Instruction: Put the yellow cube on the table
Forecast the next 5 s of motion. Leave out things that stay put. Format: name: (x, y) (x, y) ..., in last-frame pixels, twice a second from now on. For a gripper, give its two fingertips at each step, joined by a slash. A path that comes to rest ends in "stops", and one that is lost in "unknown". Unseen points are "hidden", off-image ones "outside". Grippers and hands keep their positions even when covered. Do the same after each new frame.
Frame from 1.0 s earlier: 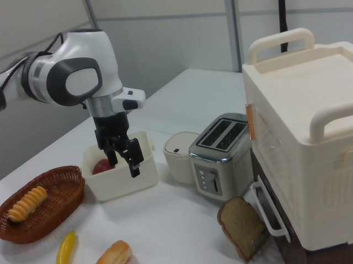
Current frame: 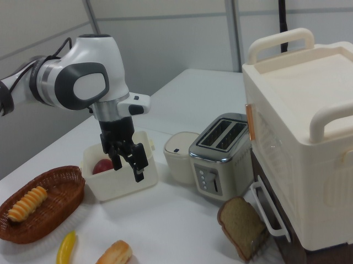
yellow cube: hidden hidden hidden hidden hidden hidden hidden hidden hidden (179, 237) (161, 236)
gripper: (140, 180)/(120, 169) (143, 182)/(124, 171) (148, 184)/(128, 172) (149, 184)/(126, 174) (149, 188)/(126, 178) (202, 215)/(175, 201) outside/(210, 257) outside outside (162, 222)/(147, 217) (149, 226)/(135, 220)

